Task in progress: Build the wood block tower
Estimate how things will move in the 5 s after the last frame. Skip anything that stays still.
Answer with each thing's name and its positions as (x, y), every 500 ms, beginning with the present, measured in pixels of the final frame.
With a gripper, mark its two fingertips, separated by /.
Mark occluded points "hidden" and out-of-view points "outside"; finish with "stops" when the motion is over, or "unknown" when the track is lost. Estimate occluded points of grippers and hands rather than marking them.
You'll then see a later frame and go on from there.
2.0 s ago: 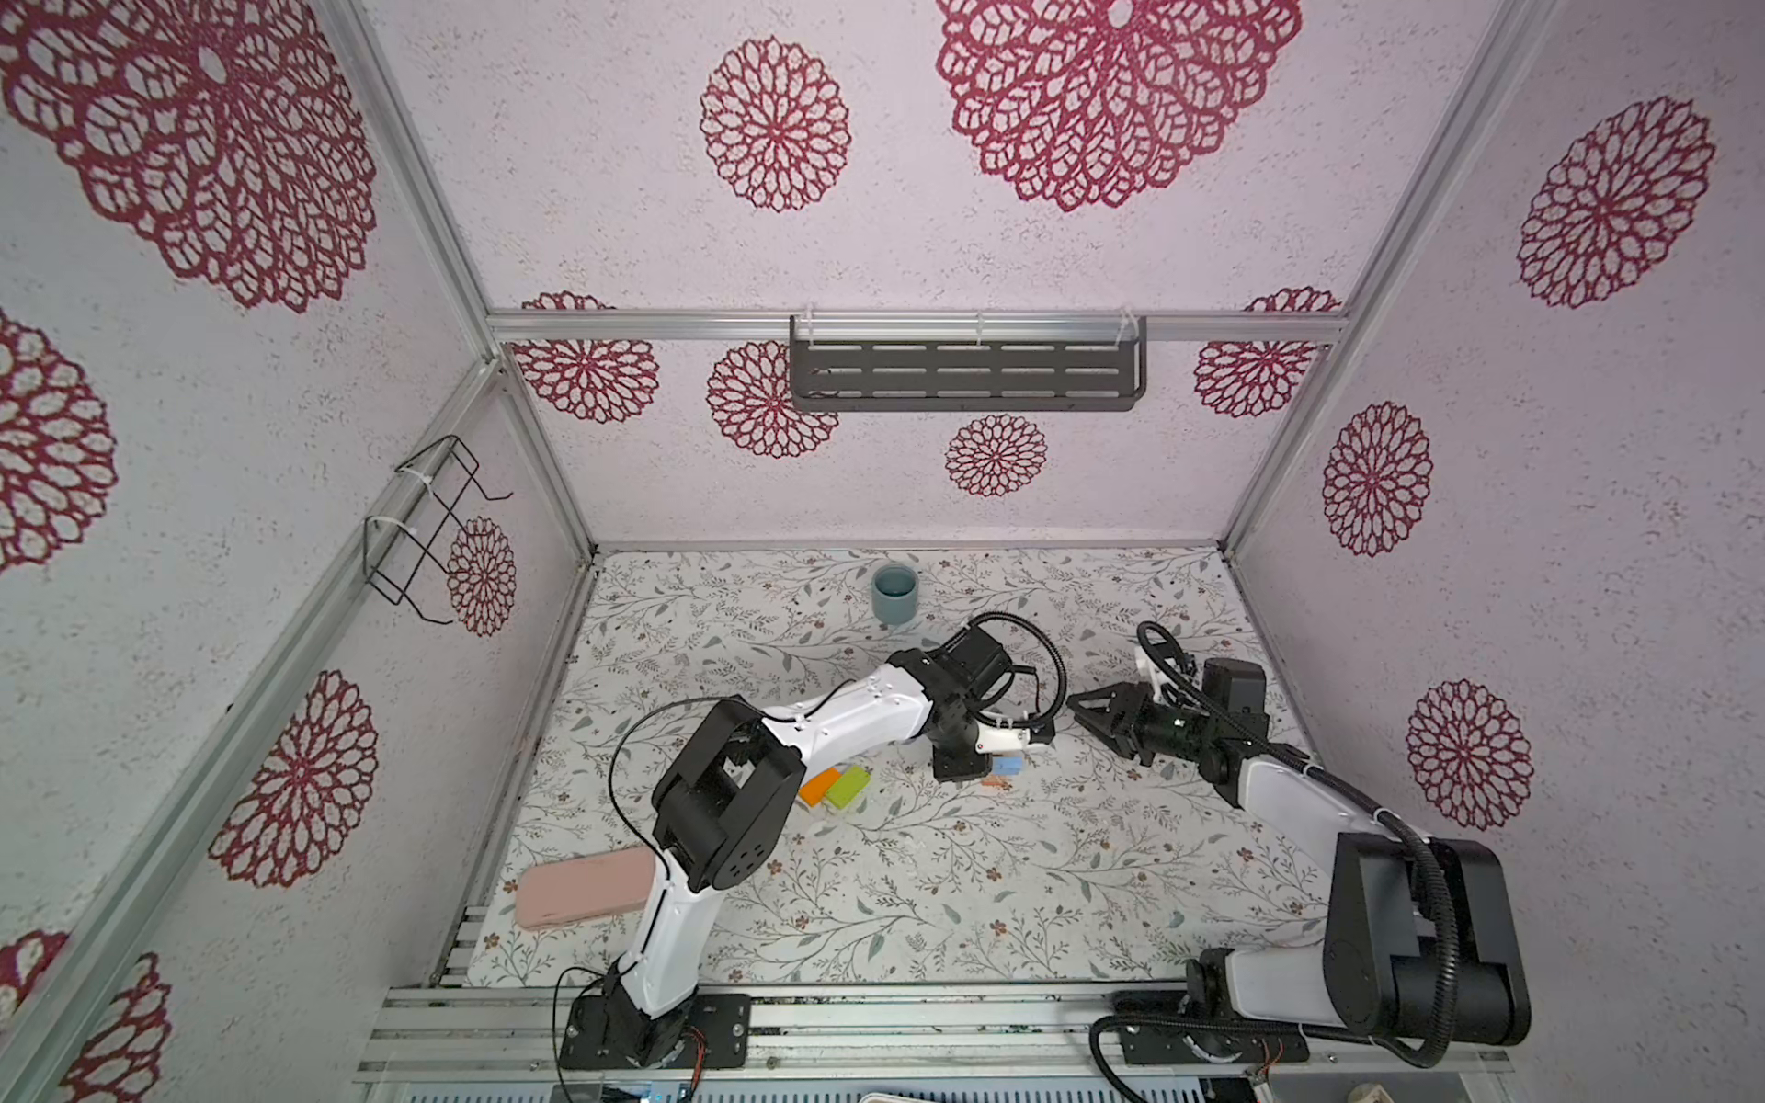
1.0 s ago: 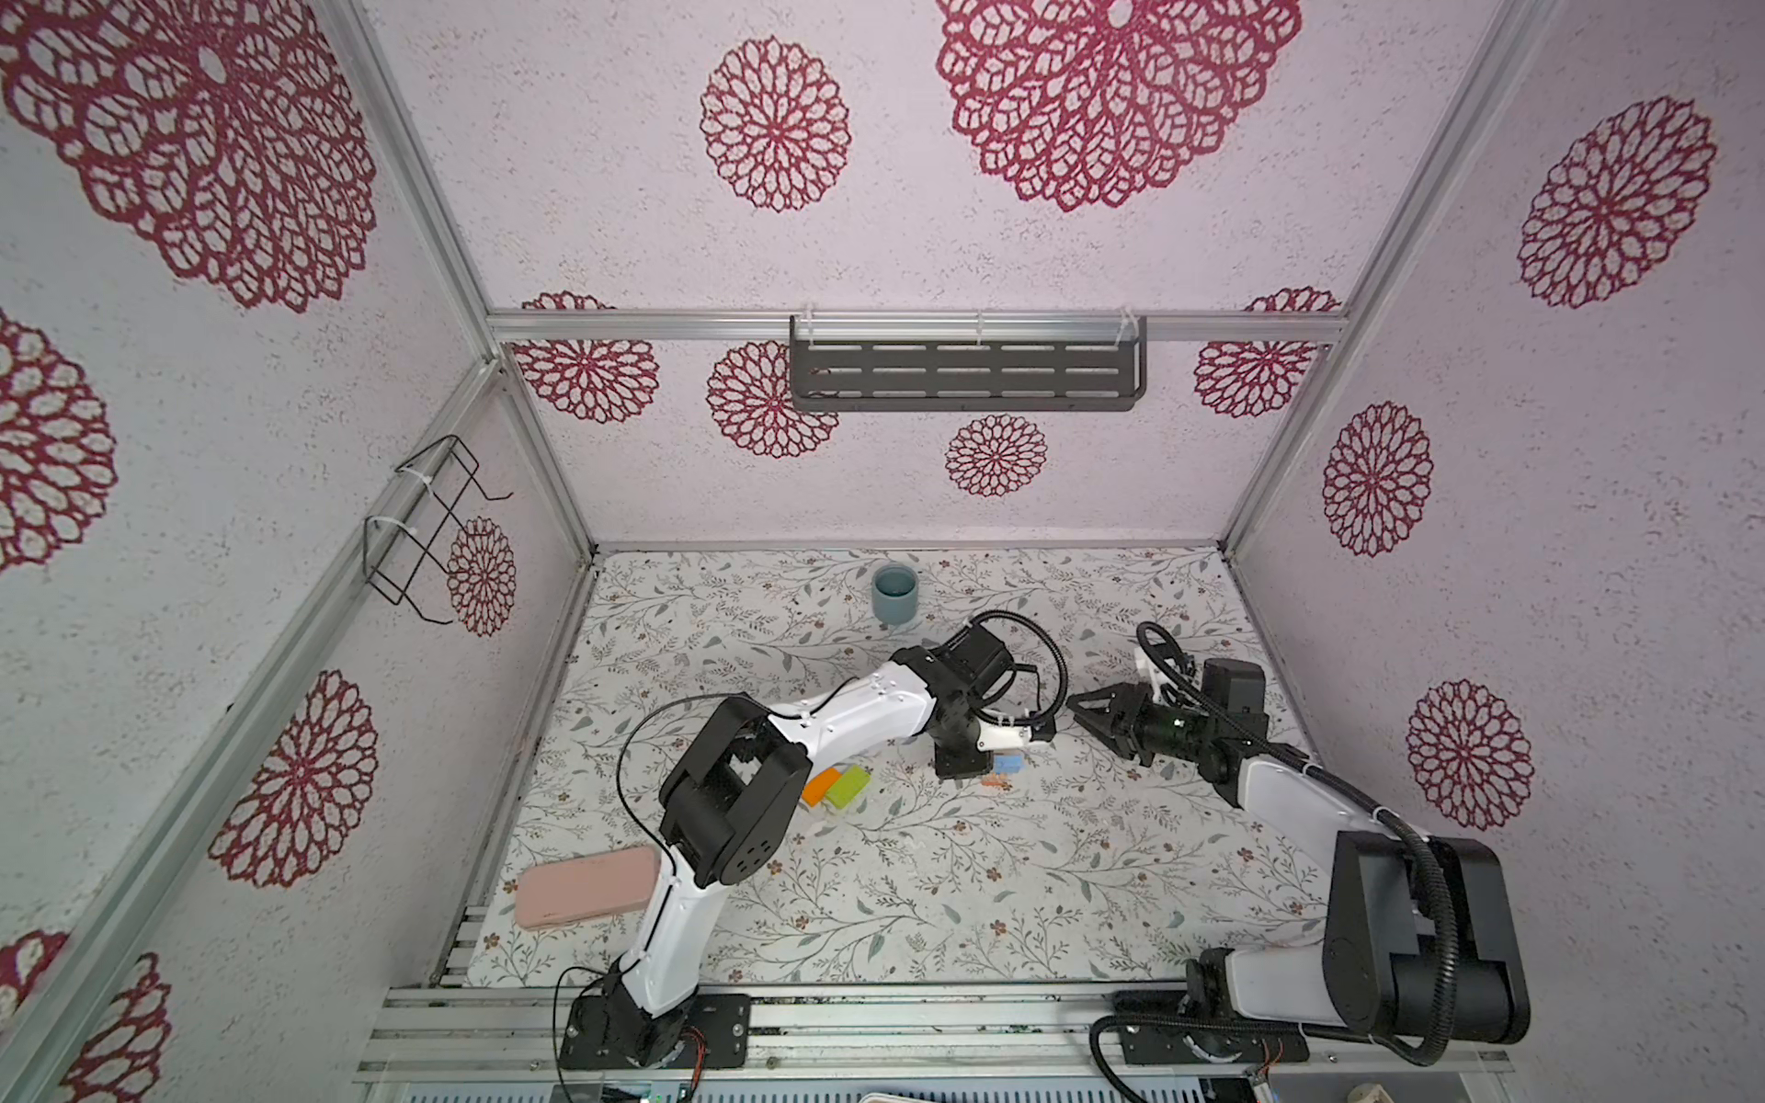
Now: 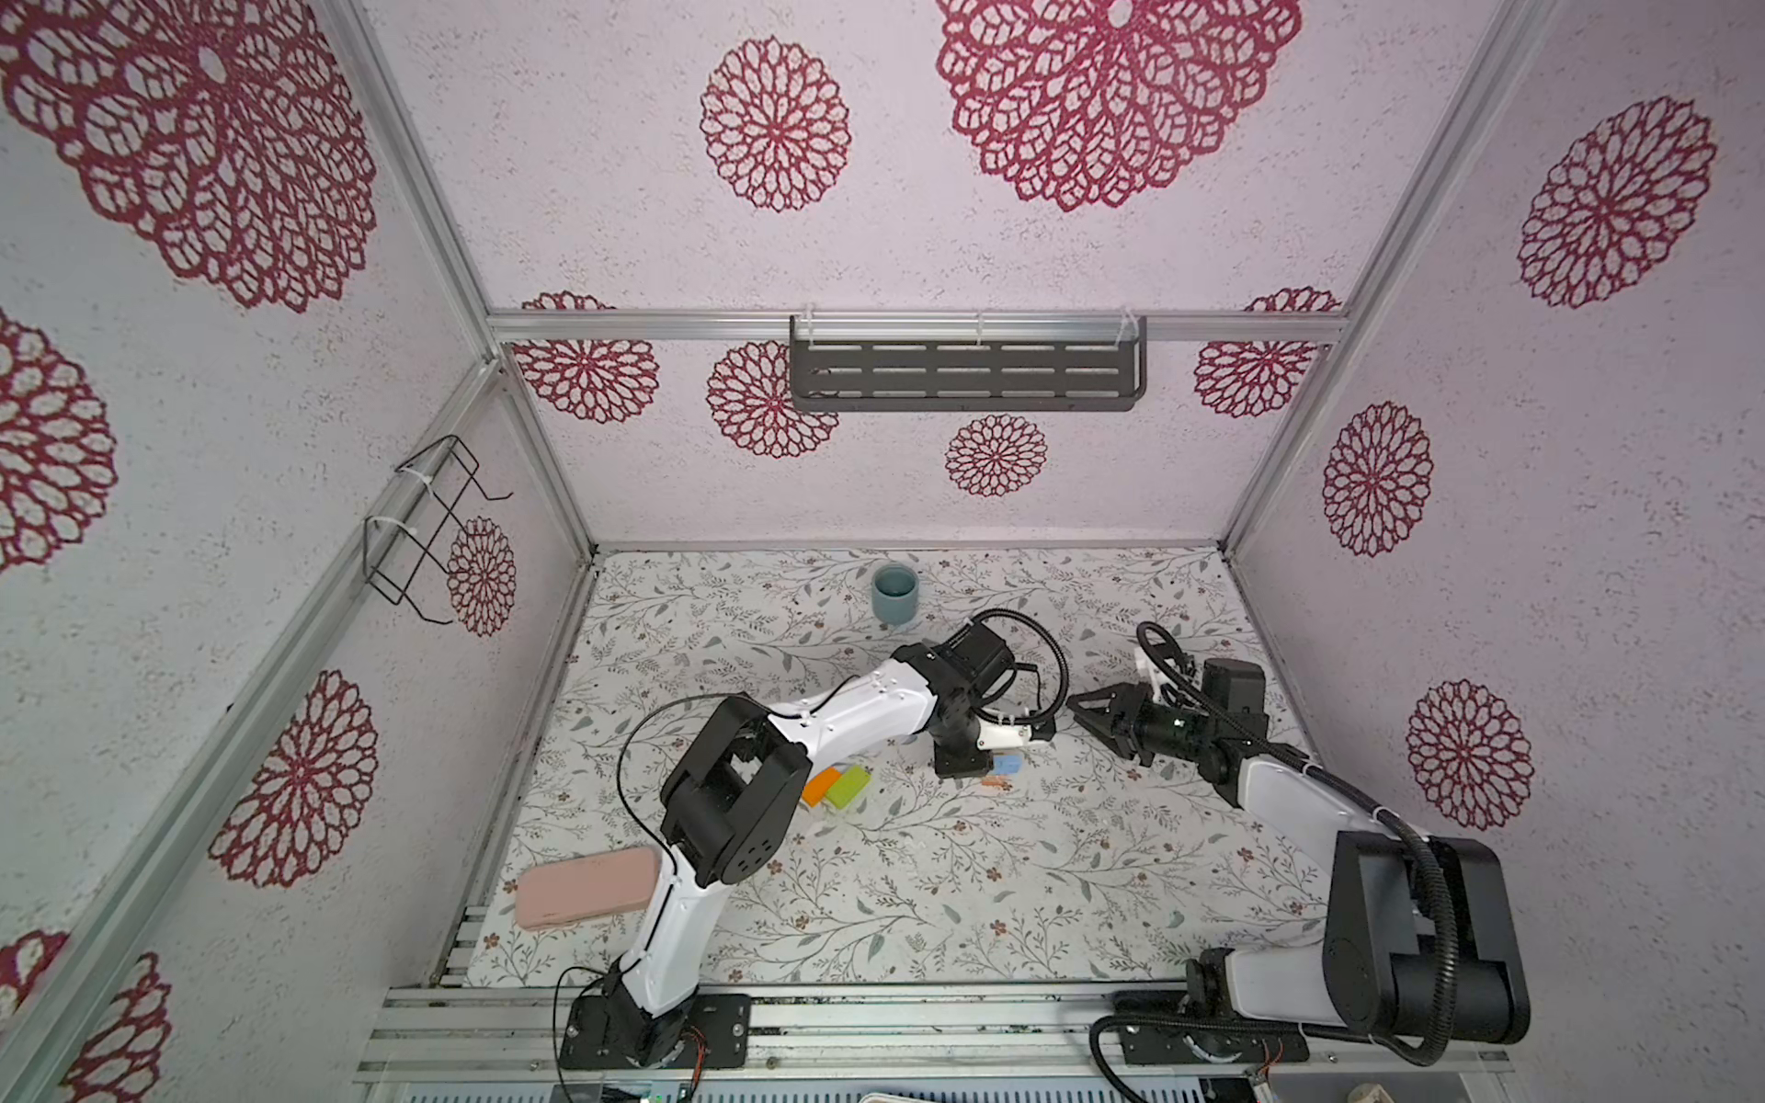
robot's left gripper: (979, 752)/(981, 775) (979, 735)/(981, 761) (938, 682)/(952, 722) (790, 639)/(862, 668) (675, 710)/(749, 686) (641, 744)/(712, 707) (645, 749)/(714, 711) (648, 745)/(716, 708) (650, 745)/(718, 708) (643, 747)/(708, 706) (667, 727)/(734, 693)
robot's right gripper: (1068, 700)/(1076, 714) (1068, 701)/(1076, 715) (1055, 686)/(1069, 700) (973, 653)/(1004, 660) (876, 732)/(919, 711) (839, 785)/(879, 748) (833, 794)/(871, 756) (829, 798)/(864, 761) (831, 805)/(861, 772) (835, 800)/(864, 771) (867, 774)/(897, 744)

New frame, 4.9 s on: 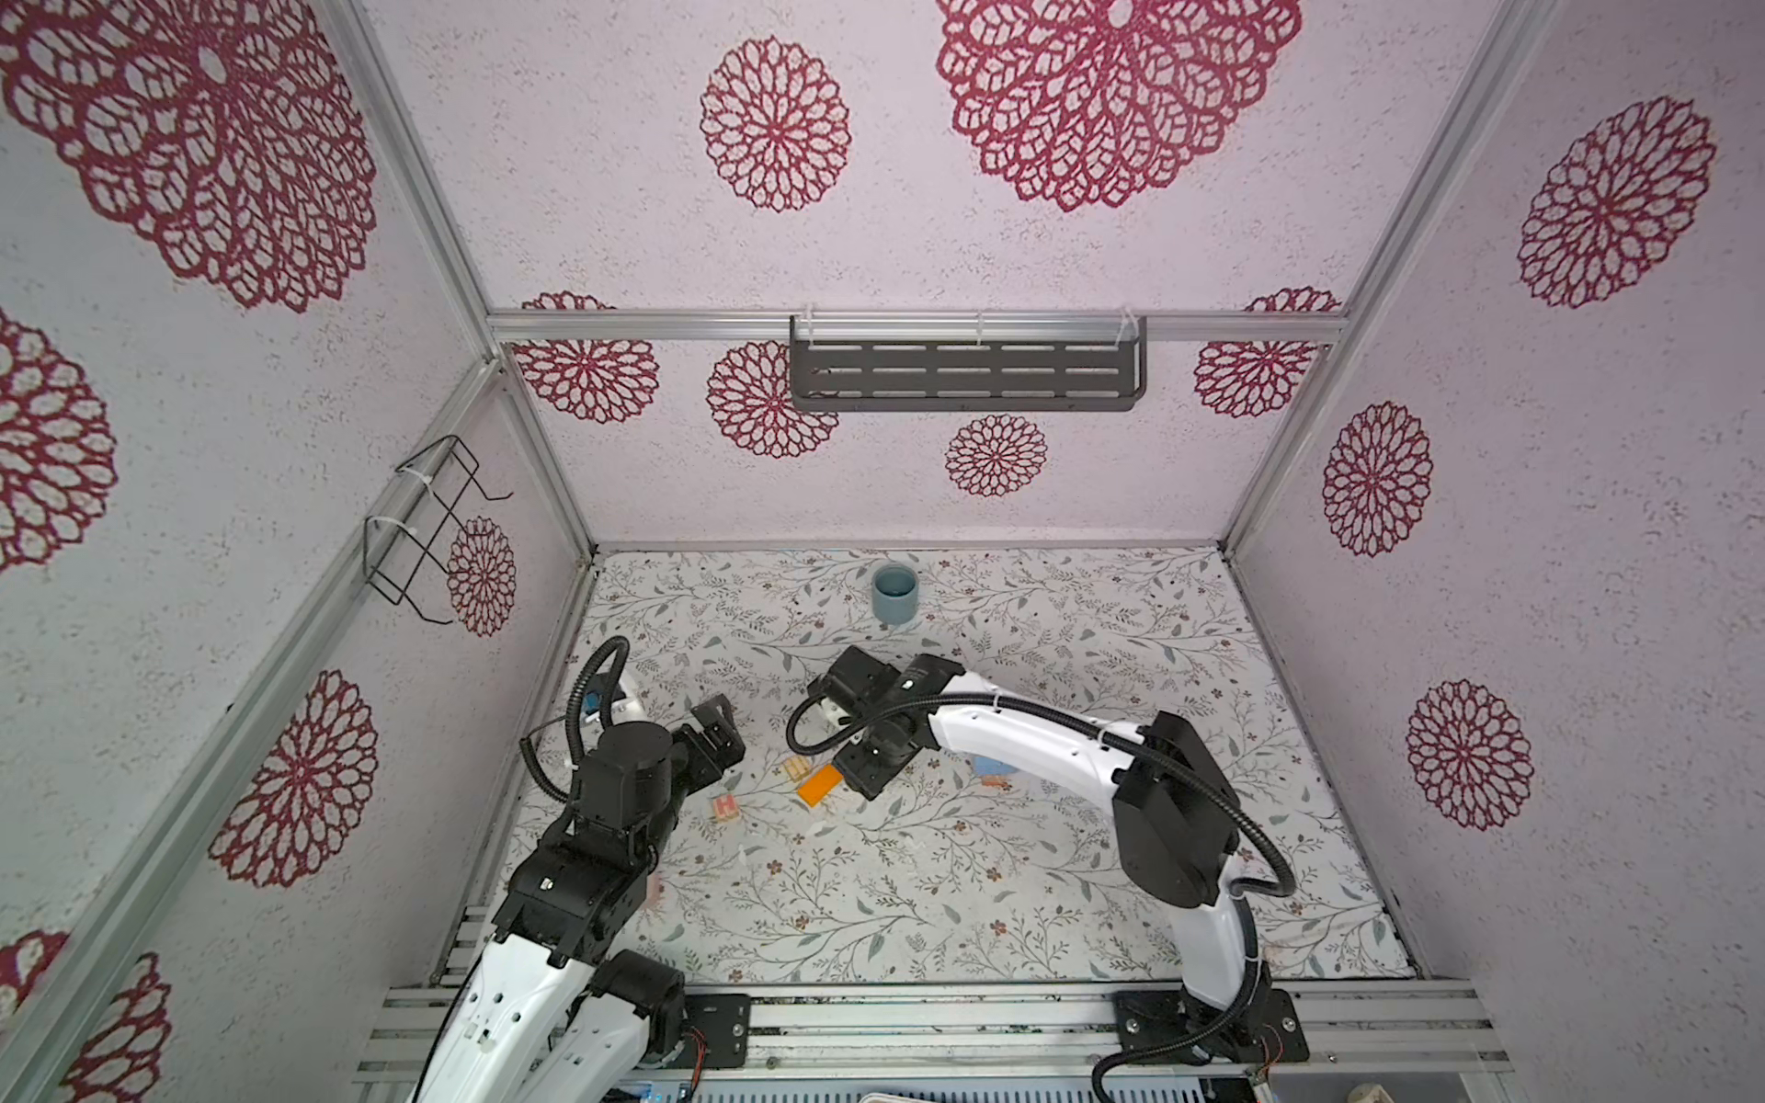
robot's left gripper: (660, 737)/(726, 700) (687, 708)/(754, 681) (683, 750)/(754, 723) (685, 730)/(759, 711) (727, 726)/(803, 725) (803, 740)/(865, 749) (863, 756)/(911, 767) (884, 778)/(925, 789) (880, 781)/(917, 791) stops
robot's right gripper: (855, 782)/(885, 752) (892, 769)/(920, 738) (883, 805)/(905, 772) (877, 808)/(904, 764) (935, 697)/(987, 668) (1068, 676)/(1127, 689) (1086, 671)/(1137, 694) stops

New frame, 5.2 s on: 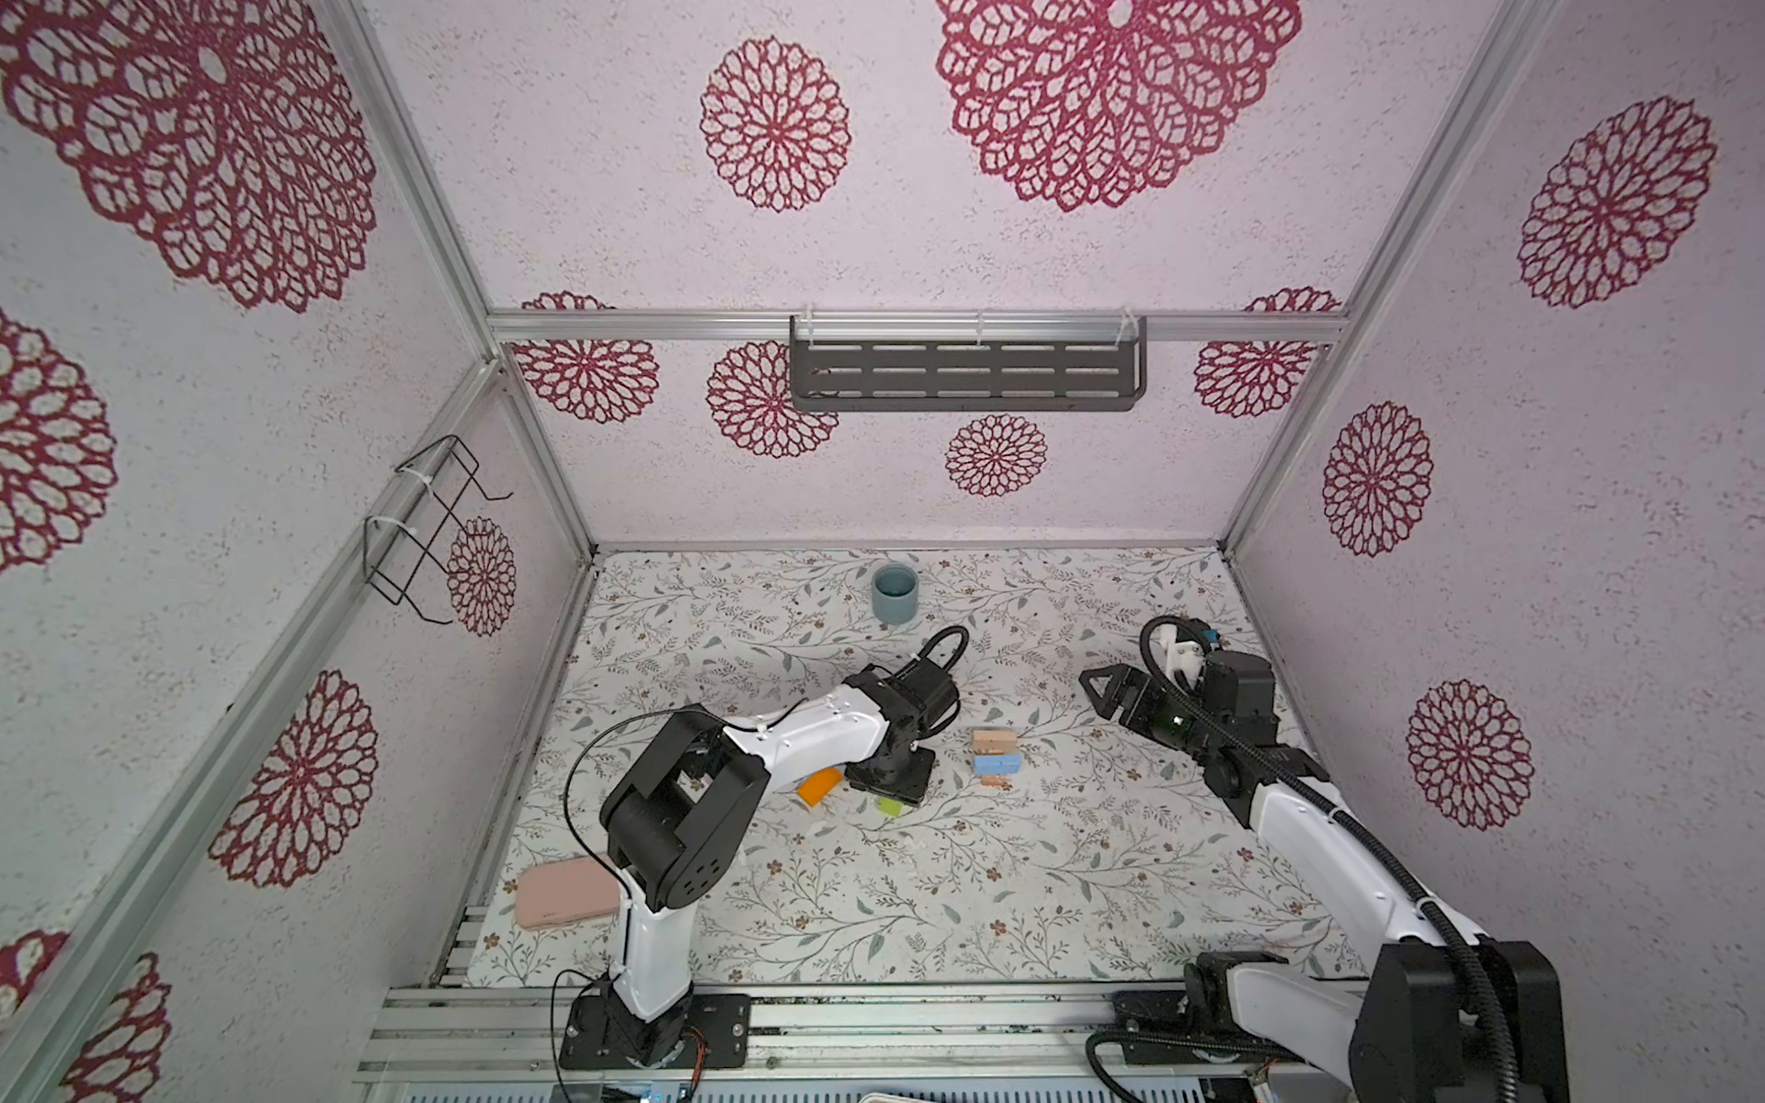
lime green block: (893, 791) (894, 788) (905, 762) (944, 713) (968, 730) (980, 736) stops
robot's left gripper: (880, 786)/(913, 796) (886, 791)/(907, 797) (891, 760)/(914, 765) (940, 699)/(964, 700) (960, 729)/(984, 730) (972, 733)/(995, 733) stops

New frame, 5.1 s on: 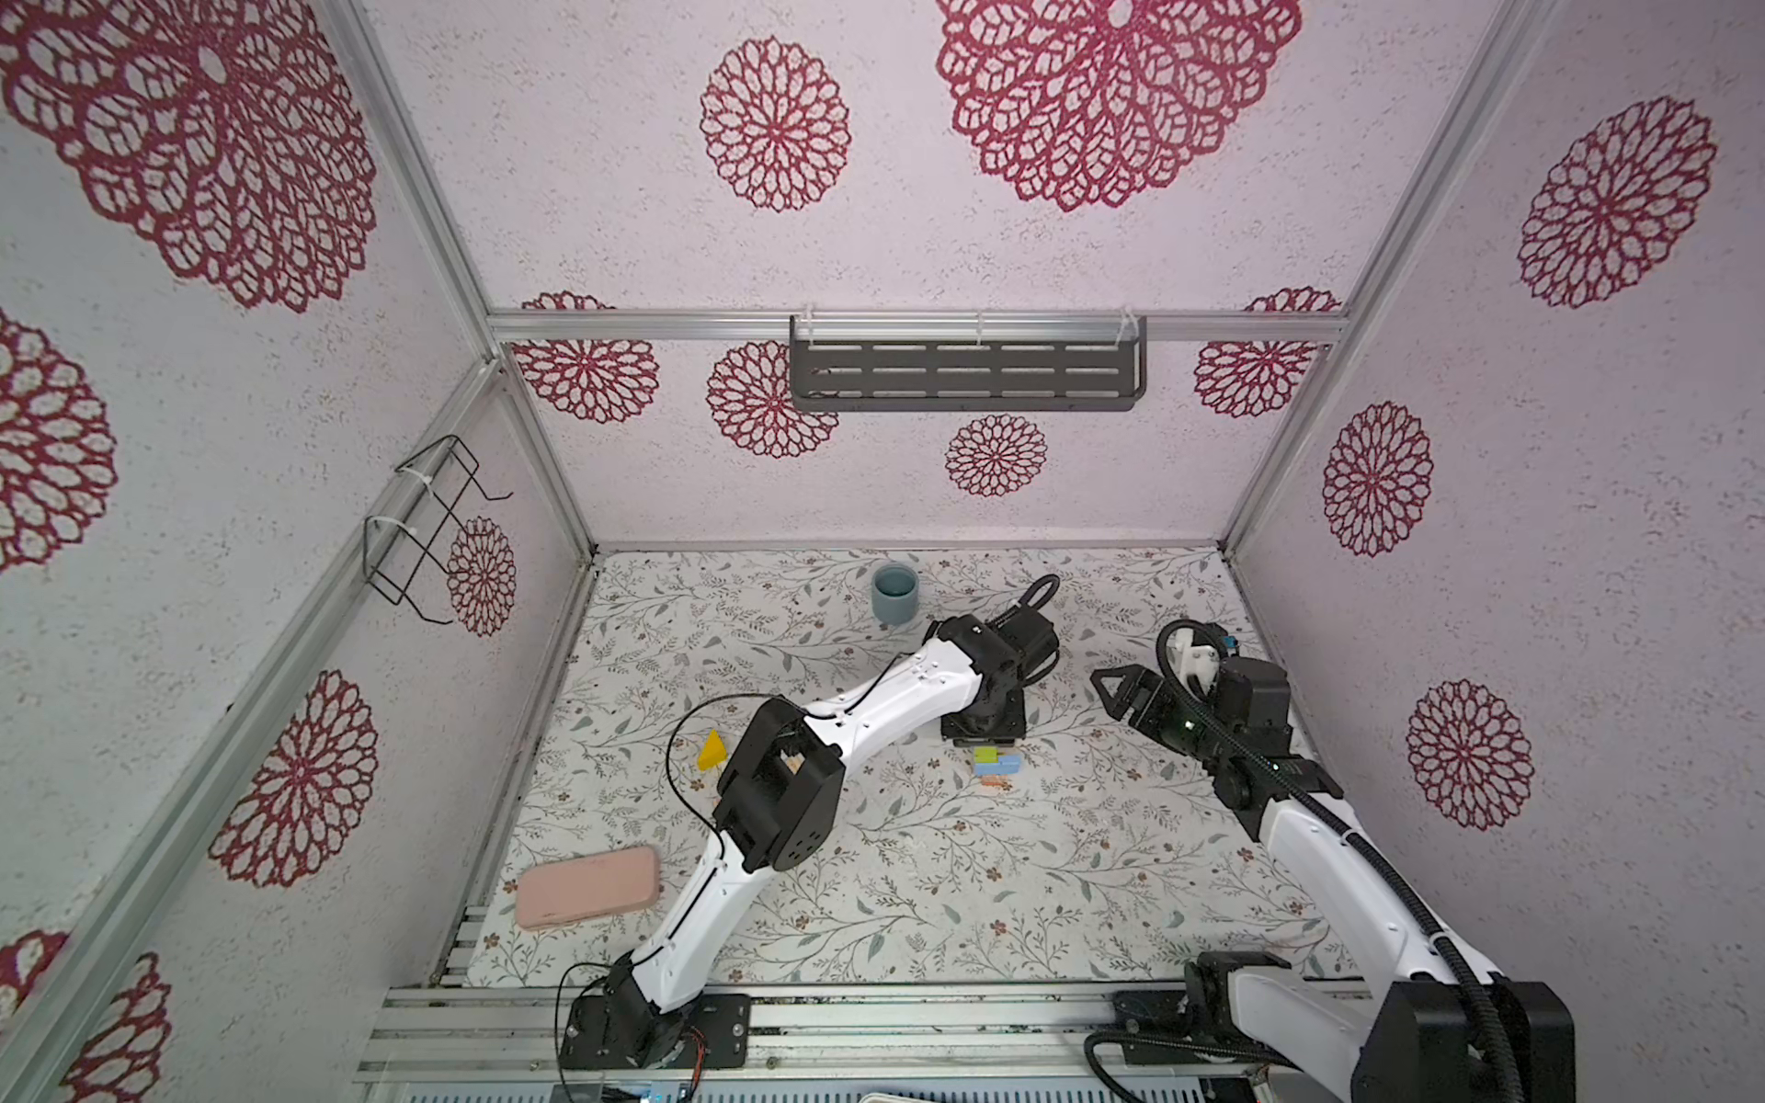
orange block: hidden hidden hidden (819, 786) (819, 786) (819, 786) (819, 786) (819, 789) (825, 791) (849, 747) (912, 720)
robot's left gripper: (976, 741)/(999, 741) (976, 735)/(1008, 736) (958, 727)/(996, 730) (838, 757)/(899, 775) (805, 769)/(863, 780) (805, 770)/(847, 779) (807, 772)/(847, 780) (810, 785)/(843, 790) (817, 792)/(839, 794) (842, 745)/(864, 746) (910, 716)/(933, 718)

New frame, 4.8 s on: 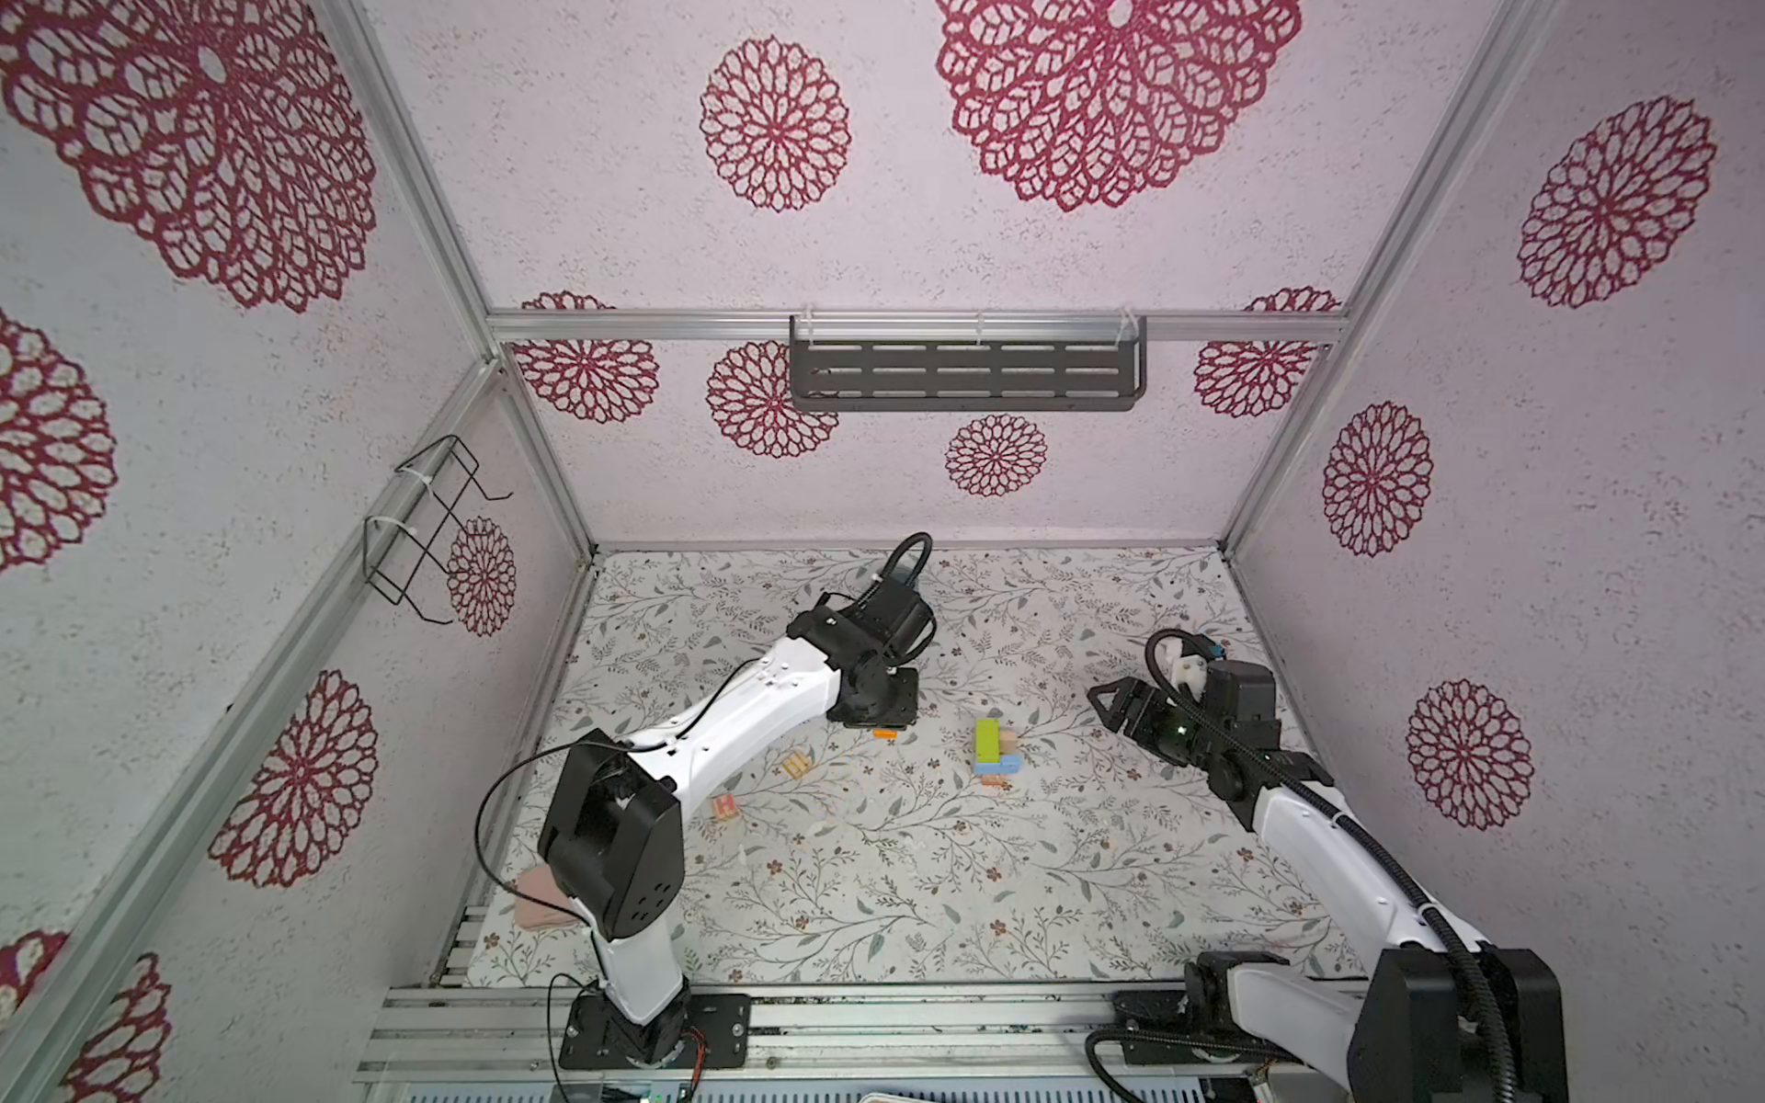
orange block: (885, 720) (952, 720) (1001, 725) (1008, 732) stops
robot's left gripper: (878, 716)/(901, 717) (944, 715)/(968, 716) (993, 720)/(1017, 722) (1007, 731)/(1030, 733) stops
robot's right gripper: (1091, 693)/(1129, 716) (1101, 699)/(1136, 726) (1100, 698)/(1133, 724) (1098, 700)/(1130, 725) (1098, 699)/(1130, 725) (1098, 699)/(1130, 725) (1097, 699)/(1130, 724) (1097, 698)/(1129, 724) (1097, 698)/(1128, 724) (1085, 715)/(1115, 740) (1045, 738)/(1076, 759)

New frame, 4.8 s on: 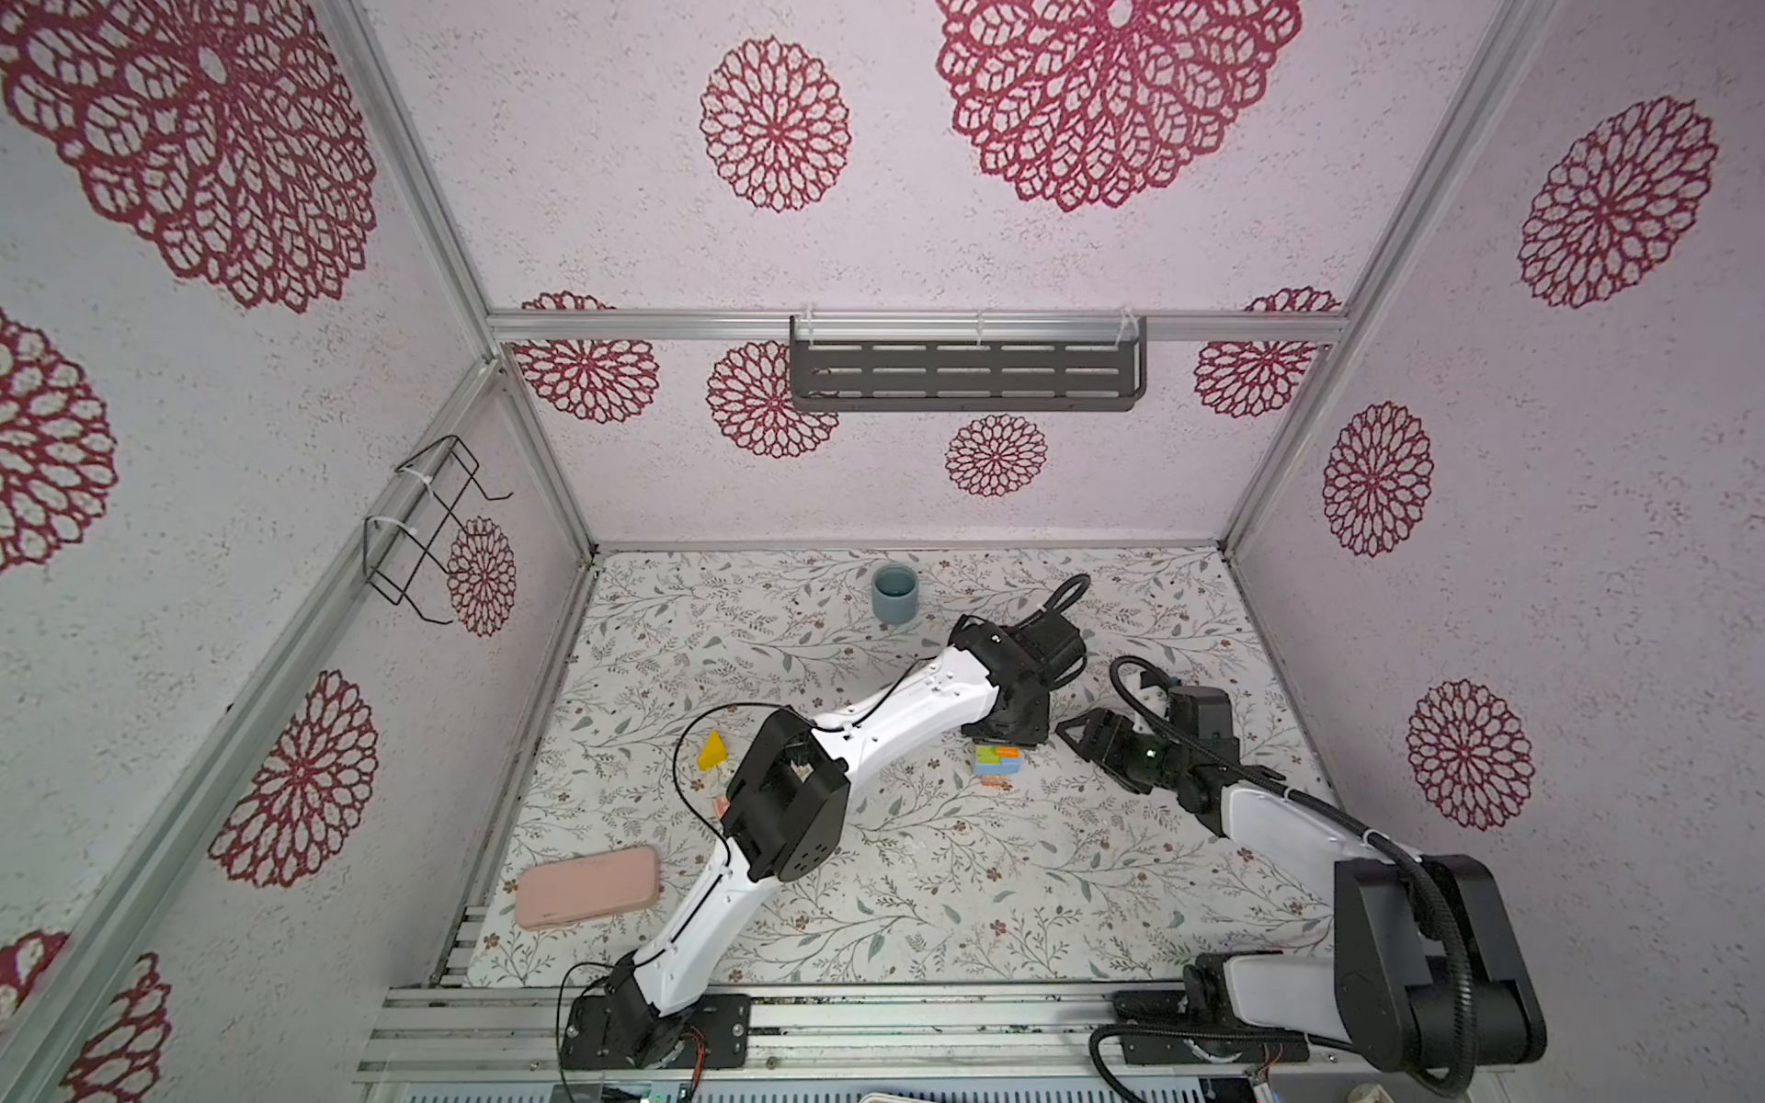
robot's left gripper: (995, 733)/(1020, 735) (993, 733)/(1021, 735) (990, 731)/(1020, 733) (953, 713)/(986, 714) (905, 721)/(942, 721) (810, 709)/(886, 705) (705, 734)/(781, 709) (651, 763)/(724, 726) stops
robot's right gripper: (1057, 729)/(1087, 751) (1038, 734)/(1069, 754) (1032, 739)/(1063, 759) (1025, 738)/(1056, 756) (1021, 734)/(1052, 751) (1029, 704)/(1064, 713) (919, 694)/(957, 687) (817, 731)/(852, 713) (780, 757)/(813, 735) (784, 770)/(813, 747) (788, 774)/(812, 755)

